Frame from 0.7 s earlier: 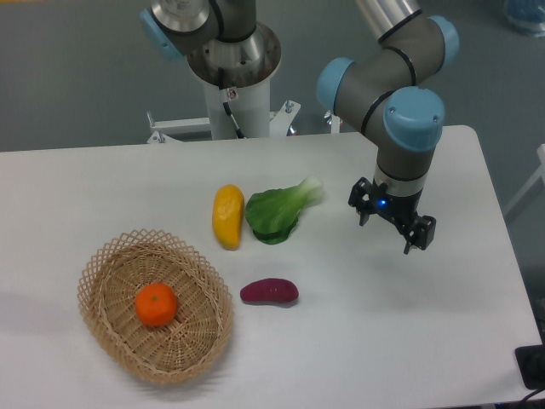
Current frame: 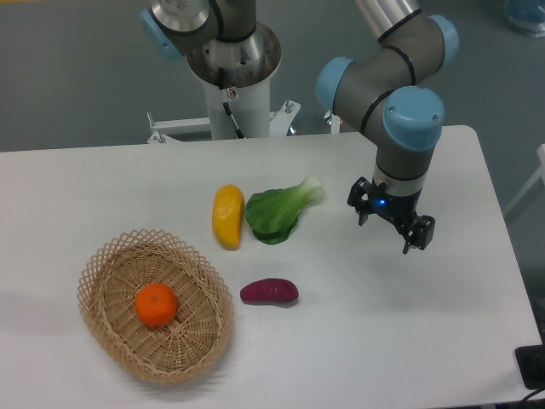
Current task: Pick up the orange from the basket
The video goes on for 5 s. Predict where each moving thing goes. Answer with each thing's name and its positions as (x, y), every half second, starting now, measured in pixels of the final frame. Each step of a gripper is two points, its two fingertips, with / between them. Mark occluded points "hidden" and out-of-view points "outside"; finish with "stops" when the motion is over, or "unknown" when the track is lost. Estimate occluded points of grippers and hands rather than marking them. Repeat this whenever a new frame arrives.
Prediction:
orange: (157, 305) (157, 305) (157, 305) (157, 305) (157, 305) (156, 306) (156, 307) (155, 309) (153, 310) (151, 311) (195, 310)
gripper: (407, 249)/(366, 223) (365, 267)/(320, 245) (324, 289)/(276, 273) (275, 301)/(228, 282) (231, 305)/(187, 281) (193, 310)/(155, 284) (173, 311)/(137, 284) (175, 316)/(138, 290) (168, 318)/(145, 302) (163, 319)/(140, 302) (196, 318)/(169, 303)

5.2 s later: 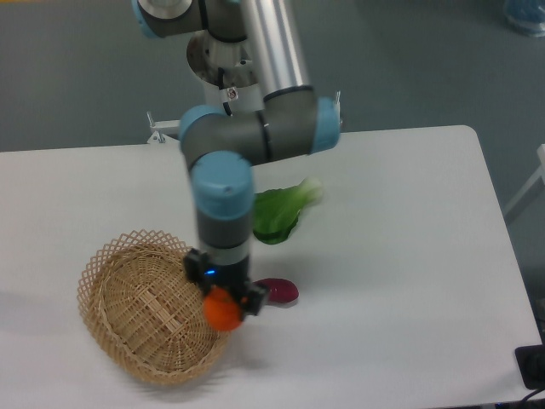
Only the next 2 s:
orange: (224, 308) (301, 295) (359, 272) (381, 262) (388, 258)
gripper: (232, 316)/(204, 301) (317, 304)/(286, 290) (372, 280)/(342, 265) (399, 270)/(370, 254) (405, 267)/(377, 250)

